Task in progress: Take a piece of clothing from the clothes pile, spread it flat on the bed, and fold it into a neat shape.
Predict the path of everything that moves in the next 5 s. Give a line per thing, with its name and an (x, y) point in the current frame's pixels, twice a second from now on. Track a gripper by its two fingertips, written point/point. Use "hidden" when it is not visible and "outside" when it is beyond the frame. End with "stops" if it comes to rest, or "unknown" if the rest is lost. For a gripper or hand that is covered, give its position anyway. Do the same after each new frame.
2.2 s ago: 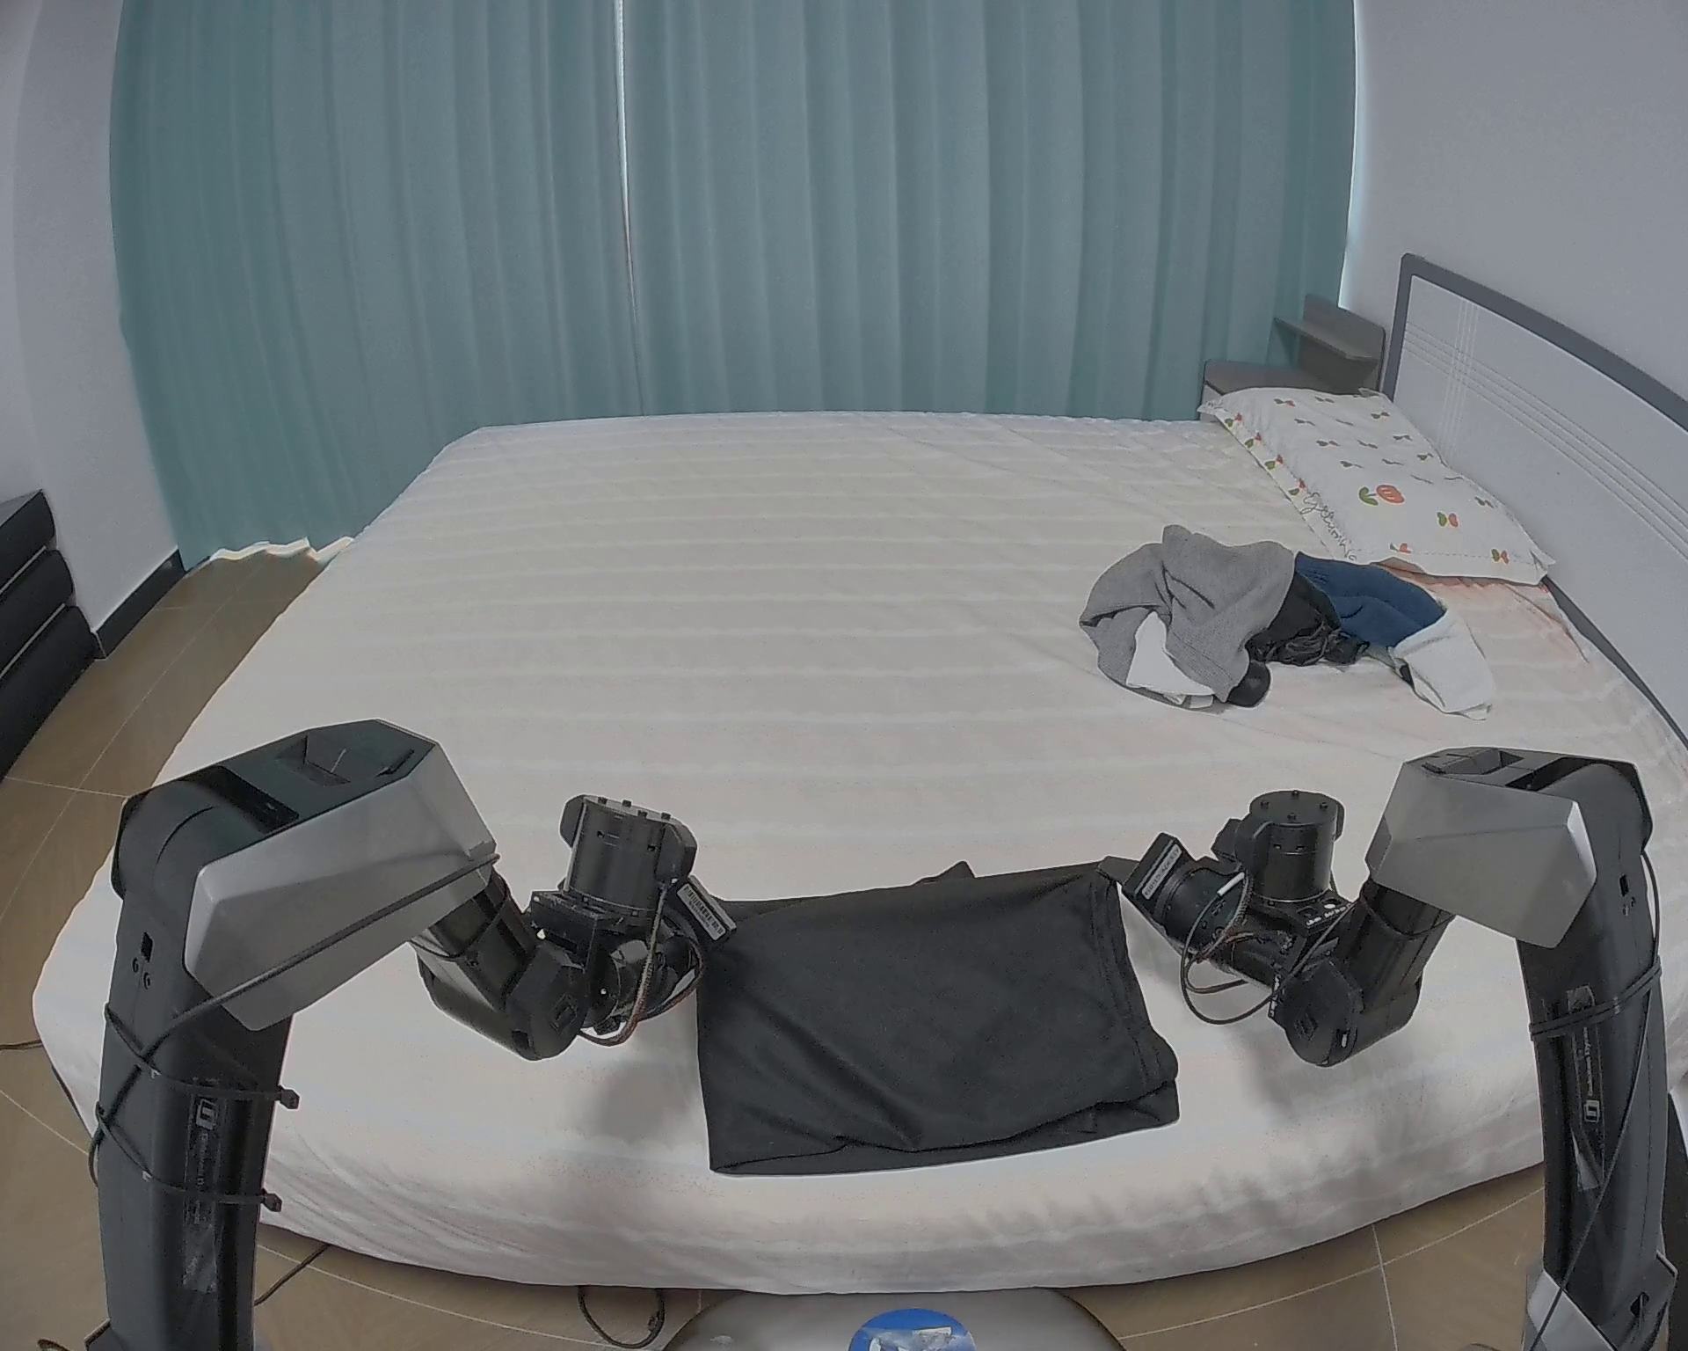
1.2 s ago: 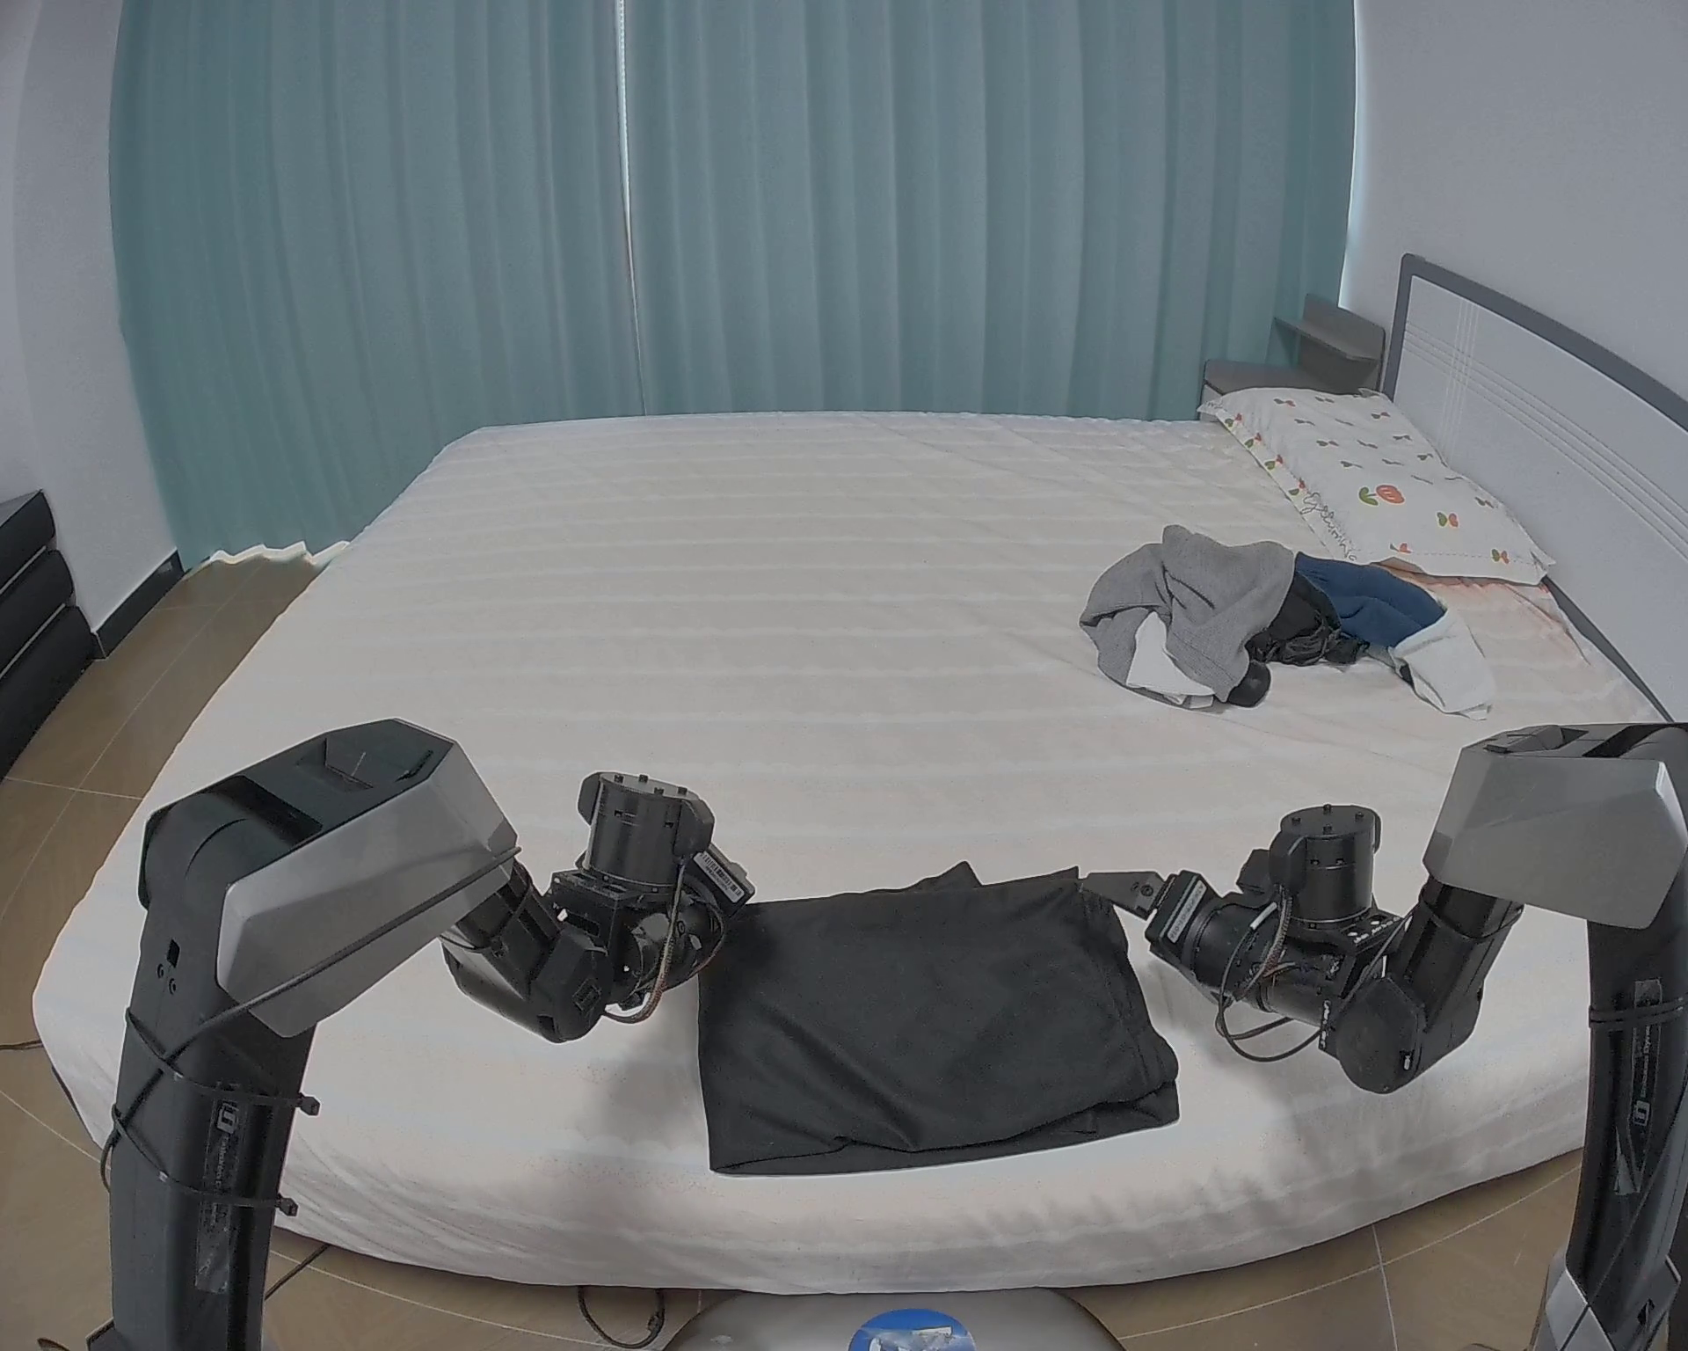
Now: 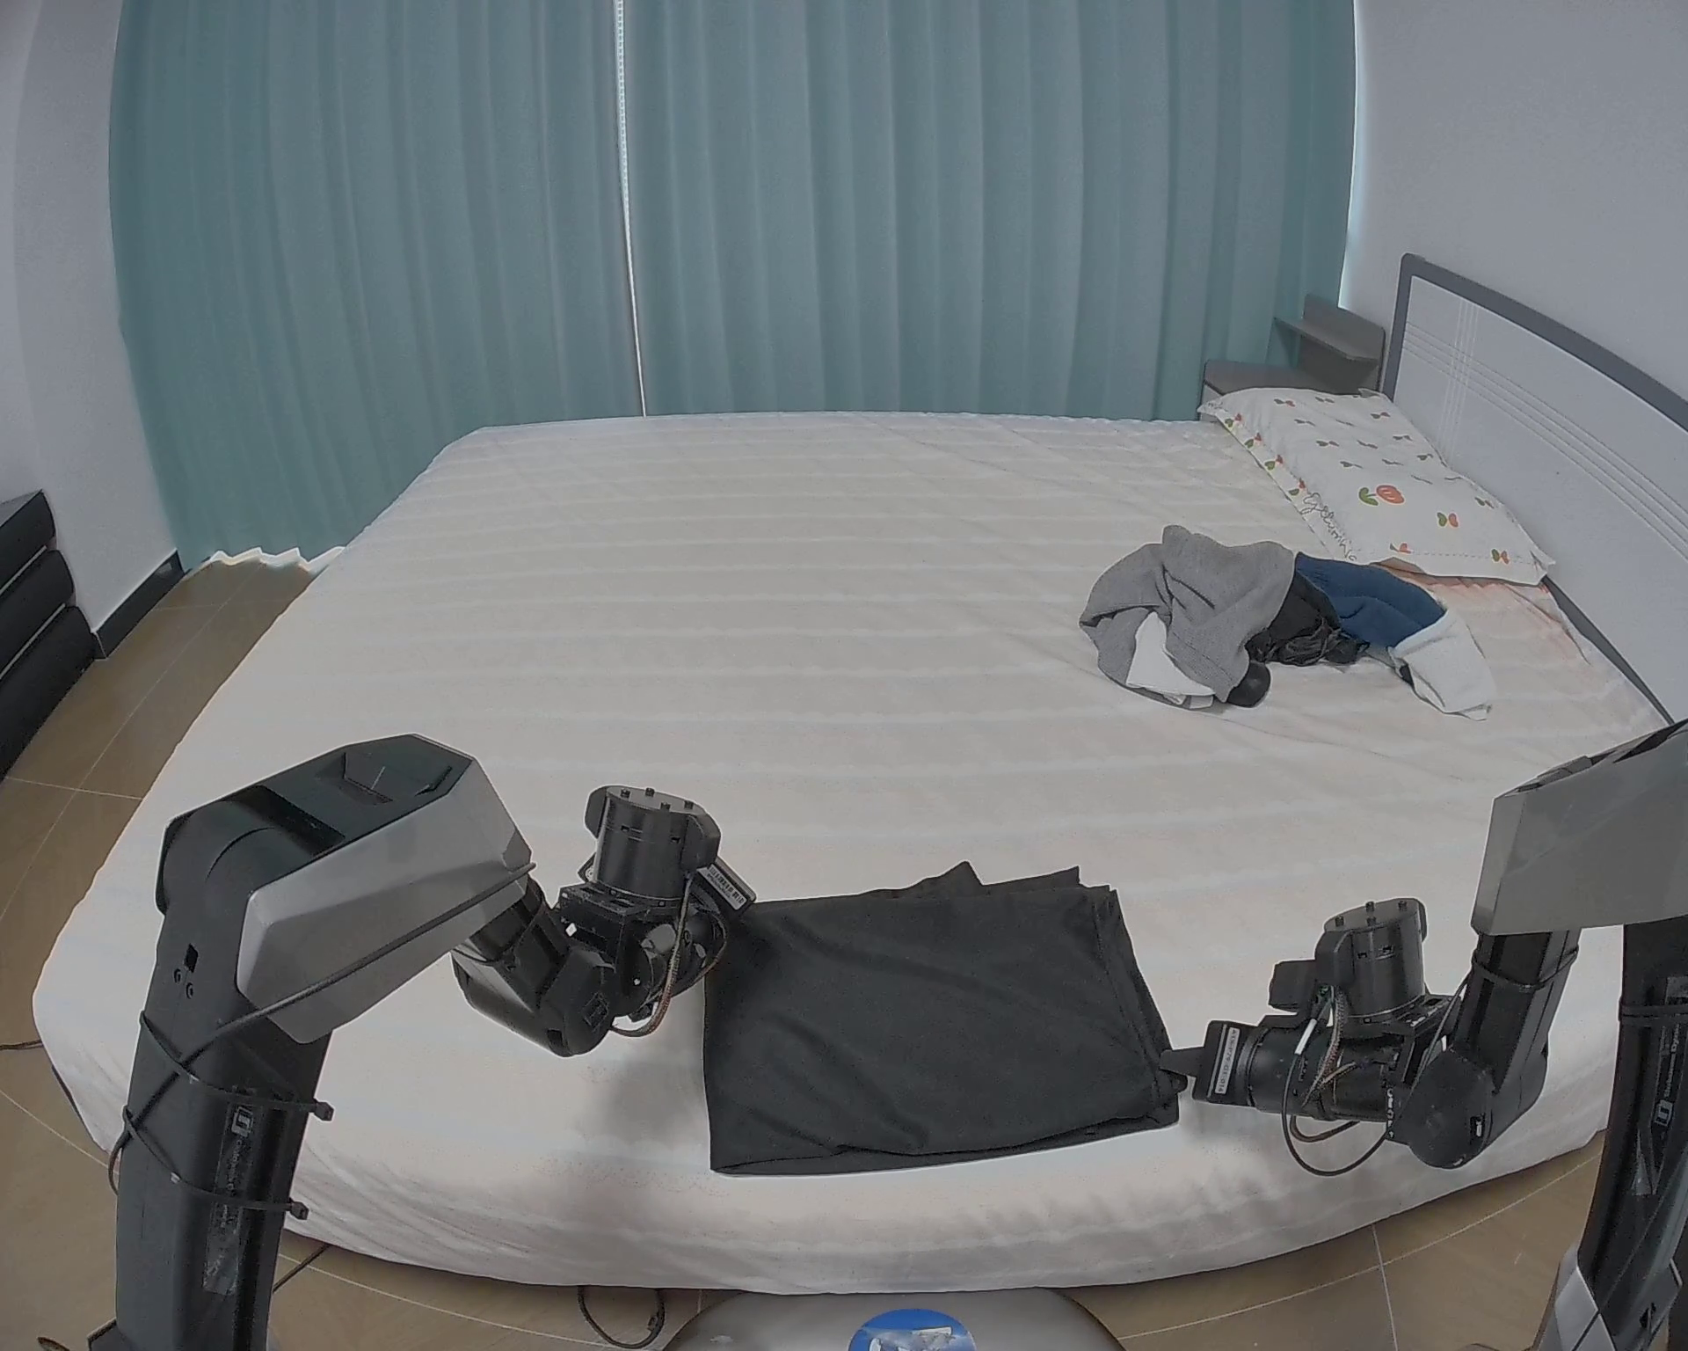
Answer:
robot's left gripper: (711, 903)/(715, 898) (702, 914)/(723, 894) (669, 943)/(743, 861) stops
robot's right gripper: (1166, 1046)/(1171, 1047) (1161, 1041)/(1185, 1044) (1109, 868)/(1183, 909) (1026, 843)/(1101, 887) (1037, 850)/(1093, 883) (1085, 852)/(1089, 854) (1068, 835)/(1107, 863) (1044, 838)/(1102, 876) (1091, 842)/(1095, 845) (1099, 827)/(1102, 830) (1109, 813)/(1112, 816)

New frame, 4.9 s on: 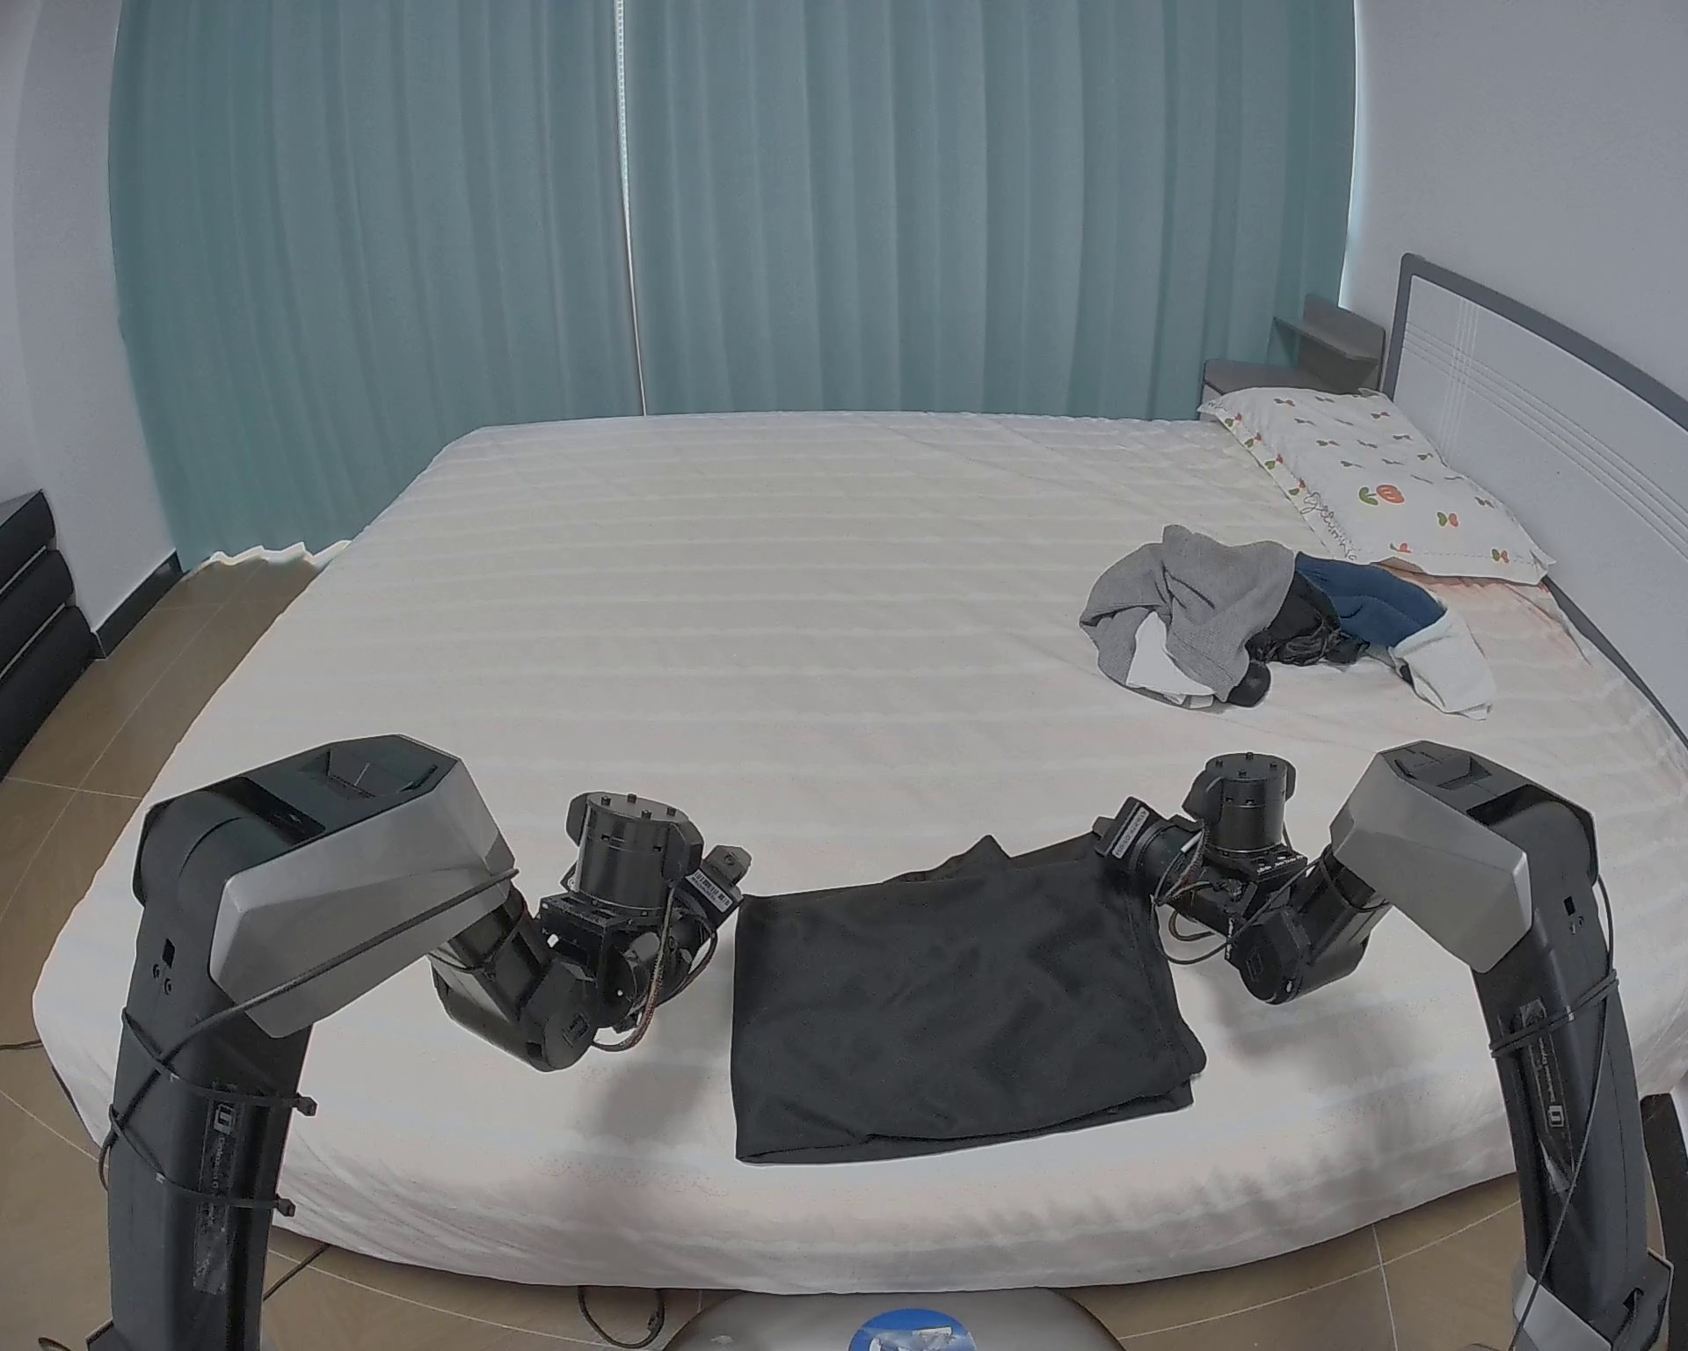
folded black garment: (960, 1003) (960, 1008) (960, 1008) (960, 1008) (960, 1008) (957, 1007) (959, 1005) (969, 1012) (973, 1017) (973, 1027) (973, 1038)
robot's left gripper: (667, 943)/(741, 861) (669, 959)/(746, 880) (695, 990)/(784, 923) (731, 1011)/(829, 954) (763, 992)/(769, 988) (752, 988)/(758, 985) (740, 980)/(746, 977) (737, 981)/(743, 977) (738, 987)/(744, 983) (742, 1002)/(747, 999) (749, 1013)/(757, 1008)
robot's right gripper: (1109, 811)/(1113, 814) (1103, 798)/(1159, 844) (1155, 837)/(1201, 916) (1154, 849)/(1195, 930) (1153, 853)/(1195, 934) (1153, 855)/(1195, 935) (1154, 855)/(1196, 934) (1142, 865)/(1186, 943) (1119, 879)/(1166, 956) stops

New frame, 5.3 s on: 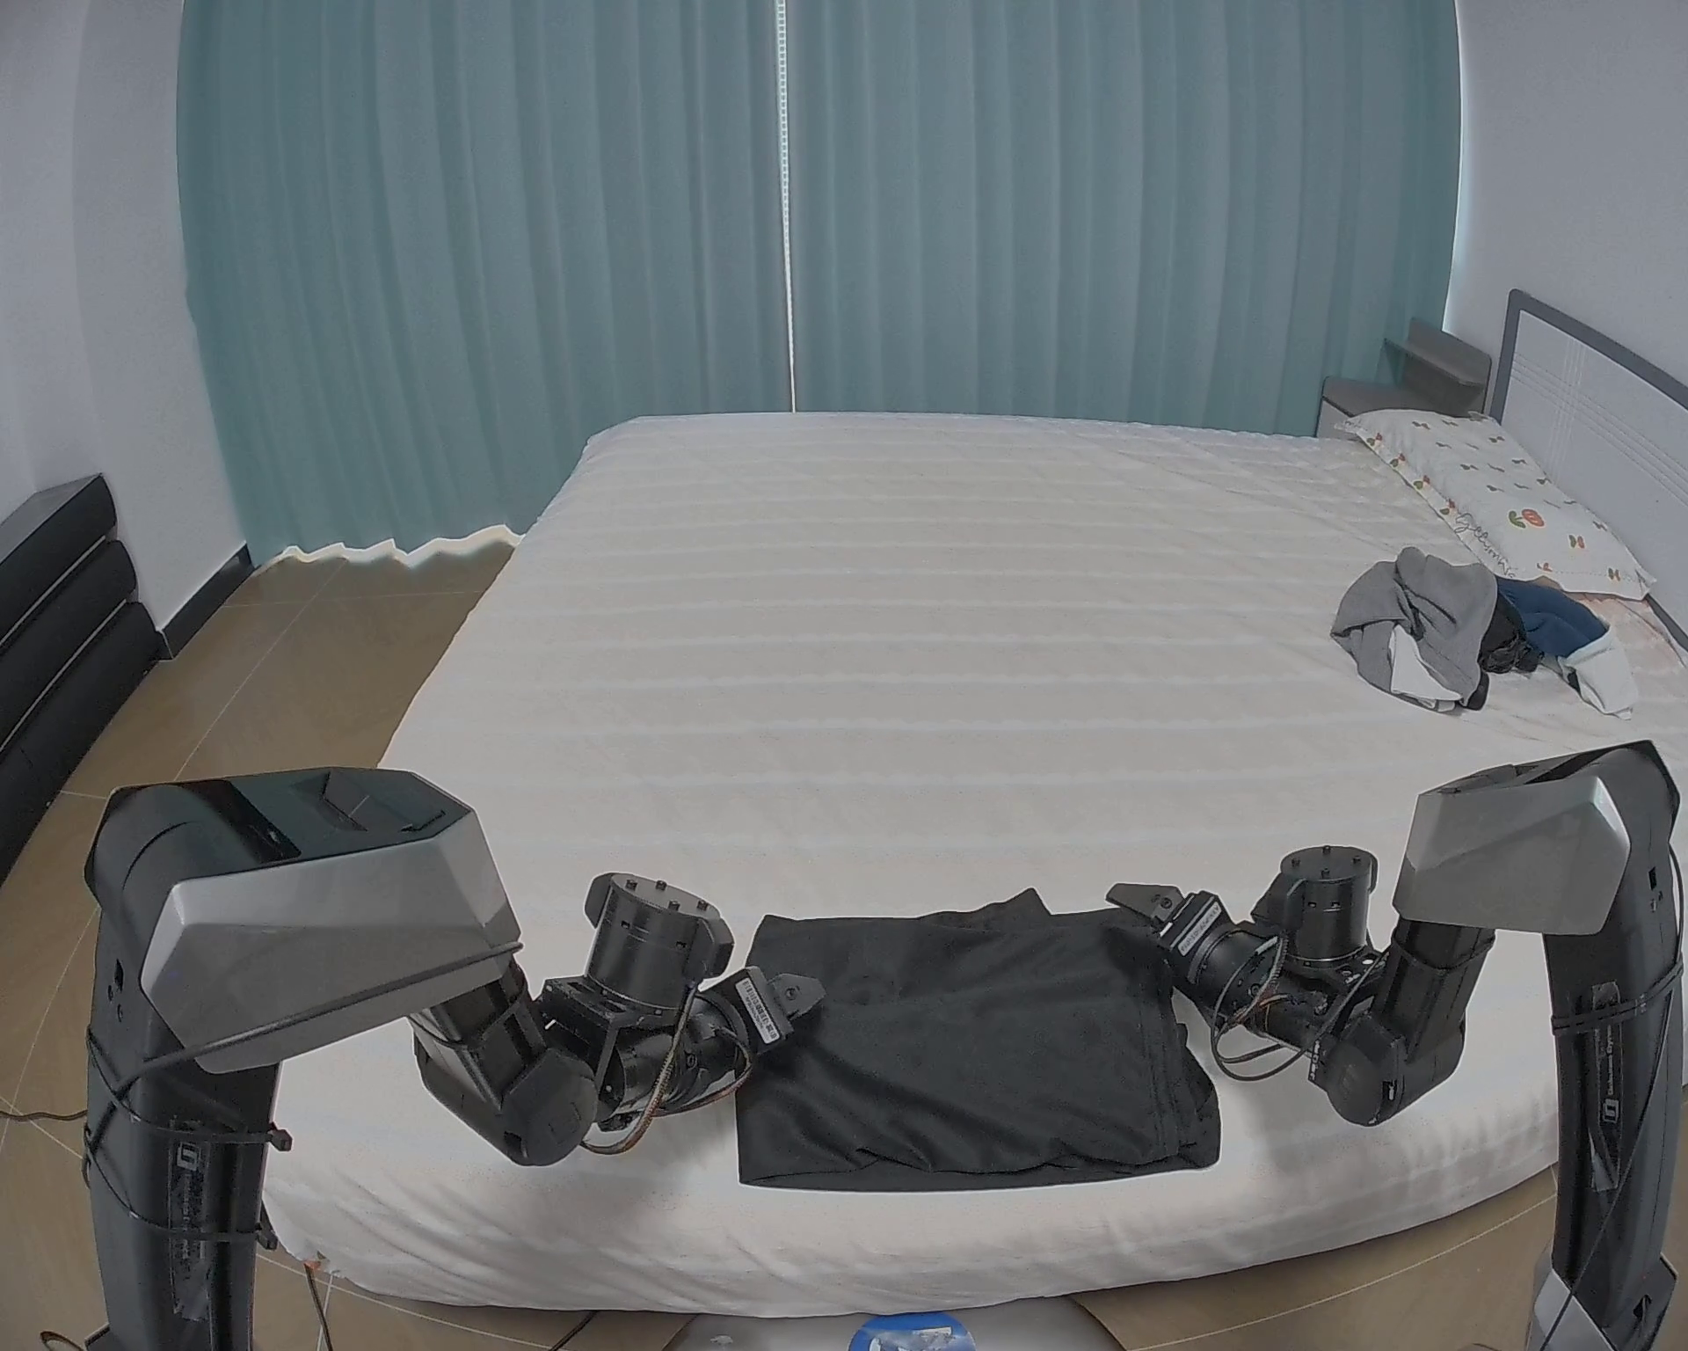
robot's left gripper: (714, 1042)/(809, 991) (700, 1014)/(802, 954) (524, 807)/(623, 729) (385, 761)/(494, 677) (182, 785)/(292, 705) (28, 868)/(125, 808) outside outside outside/(47, 1103) (10, 1106)/(103, 1118) (81, 1124)/(199, 1189)
robot's right gripper: (1118, 882)/(1167, 957) (1120, 878)/(1173, 951) (1178, 852)/(1253, 903) (1297, 822)/(1377, 863) (1442, 843)/(1521, 853) (1516, 1027)/(1596, 1000) (1620, 1104)/outside (1651, 1097)/outside (1640, 1127)/outside (1600, 1124)/outside (1585, 1136)/(1675, 1074)

